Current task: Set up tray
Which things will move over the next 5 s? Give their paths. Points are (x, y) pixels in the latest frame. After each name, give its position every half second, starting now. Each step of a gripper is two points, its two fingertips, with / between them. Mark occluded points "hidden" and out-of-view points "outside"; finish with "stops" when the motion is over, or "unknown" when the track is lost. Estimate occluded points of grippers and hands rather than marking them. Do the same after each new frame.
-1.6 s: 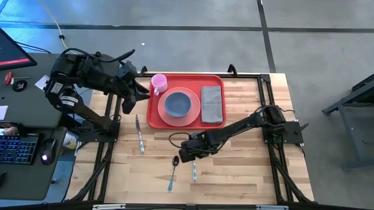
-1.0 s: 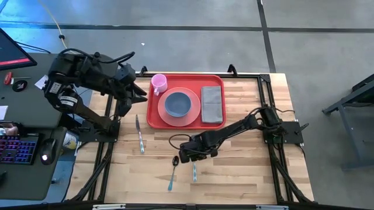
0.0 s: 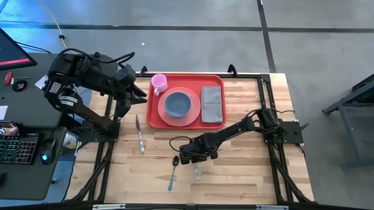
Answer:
fork with teal handle: (196, 164) (200, 147) (204, 129) (207, 107) stops
robot's left gripper: (146, 95)/(147, 102) (144, 95)/(145, 101) (140, 94)/(140, 101) (141, 93)/(141, 99) (144, 85)/(145, 91) stops
robot's right gripper: (196, 160)/(197, 160) (200, 152)/(200, 152) (204, 123)/(204, 123) (208, 101)/(209, 101) (207, 107)/(207, 107) (206, 103)/(206, 103) (205, 104)/(206, 104) (205, 104)/(206, 104) (205, 104)/(206, 104) (204, 105)/(206, 105) (207, 99)/(210, 99)

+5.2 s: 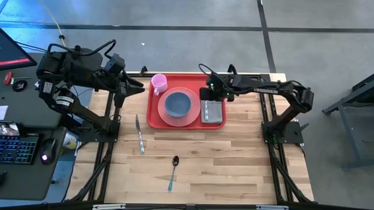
table knife with teal handle: (140, 134) (140, 134) (140, 134) (140, 134) (140, 134) (140, 134) (139, 134) (138, 134) (139, 133) (147, 126) (164, 113)
robot's left gripper: (143, 85)/(145, 90) (141, 89)/(143, 94) (145, 94)/(149, 97) (139, 116)/(145, 117) (140, 135)/(145, 135) (138, 142)/(143, 141) (135, 142)/(141, 141) (137, 142)/(139, 141) (139, 141)/(141, 140) (143, 137)/(146, 137) (163, 122)/(165, 122)
robot's right gripper: (208, 99)/(210, 99) (202, 117)/(205, 117) (199, 122)/(202, 120) (215, 101)/(217, 99) (218, 99)/(220, 97) (216, 105)/(218, 103) (216, 108)/(218, 106) (216, 108)/(218, 106) (216, 107)/(218, 105) (216, 107)/(218, 105) (210, 114)/(211, 112)

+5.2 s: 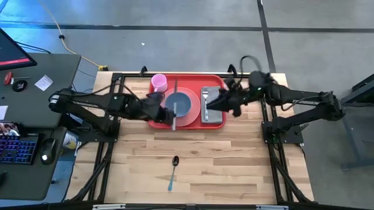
table knife with teal handle: (175, 104) (184, 94) (186, 93) (185, 94) (190, 100) (189, 99) (194, 99) (199, 98) (204, 100) (209, 103) (211, 106)
robot's left gripper: (173, 115)/(175, 115) (187, 103)/(187, 103) (187, 105)/(188, 106) (186, 107)/(187, 108) (190, 112)/(191, 113) (189, 111)/(191, 112) (189, 111)/(191, 112) (180, 108)/(185, 111) (162, 89)/(169, 93) (156, 81)/(163, 84) (158, 84)/(163, 88)
robot's right gripper: (207, 109)/(207, 107) (206, 92)/(203, 90) (190, 98)/(188, 97) (189, 101)/(187, 100) (186, 105)/(184, 103) (186, 104)/(185, 103) (186, 101)/(186, 101) (186, 98)/(186, 98) (208, 101)/(208, 101) (209, 105)/(210, 105) (210, 107)/(211, 107)

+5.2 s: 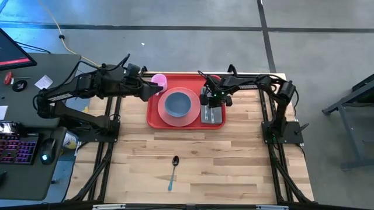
robot's left gripper: (158, 84)/(163, 88) (158, 85)/(163, 89) (158, 86)/(164, 89) (158, 86)/(164, 89) (158, 86)/(164, 89) (158, 86)/(164, 89) (158, 86)/(164, 89) (158, 86)/(164, 89) (158, 86)/(164, 89) (157, 89)/(162, 92) (156, 101)/(163, 105)
robot's right gripper: (209, 107)/(210, 108) (209, 107)/(211, 107) (209, 107)/(211, 107) (210, 106)/(211, 106) (210, 106)/(211, 106) (211, 106)/(212, 106) (211, 106)/(212, 107) (210, 107)/(212, 107) (210, 106)/(213, 106) (213, 97)/(216, 97) (212, 99)/(215, 98)

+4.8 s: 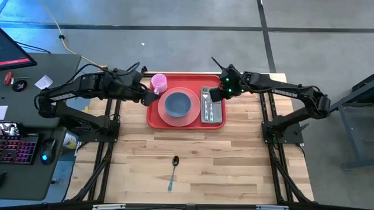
robot's left gripper: (154, 94)/(161, 97) (156, 115)/(165, 118) (160, 133)/(170, 136) (160, 143)/(171, 145) (163, 151)/(174, 153) (162, 150)/(173, 153) (162, 151)/(174, 152) (163, 158)/(174, 160) (167, 165)/(177, 168) (169, 168)/(179, 171) (168, 168)/(175, 171)
robot's right gripper: (213, 97)/(216, 97) (213, 100)/(215, 98) (214, 107)/(216, 105) (217, 108)/(219, 106) (219, 112)/(221, 110) (219, 114)/(221, 112) (222, 116)/(224, 114) (223, 121)/(224, 118) (224, 125)/(226, 122) (224, 126)/(226, 123) (223, 131)/(225, 129)

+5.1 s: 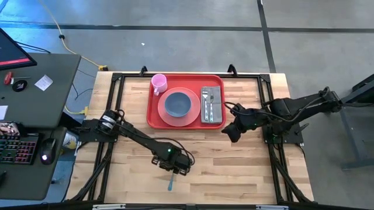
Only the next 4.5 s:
spoon with teal handle: (173, 173) (174, 171) (175, 170) (181, 163) (195, 148) (198, 145) stops
robot's left gripper: (168, 169)/(175, 171) (171, 169)/(178, 170) (173, 167)/(175, 167) (180, 159)/(182, 159) (193, 147)/(196, 146) (199, 149)/(202, 149) (178, 129)/(180, 132) (155, 112)/(156, 115) stops
robot's right gripper: (223, 131)/(225, 129) (224, 134)/(226, 130) (226, 134)/(227, 130) (230, 139)/(231, 135) (239, 141)/(240, 137) (234, 137)/(236, 133) (209, 141)/(211, 138) (195, 142)/(198, 140) stops

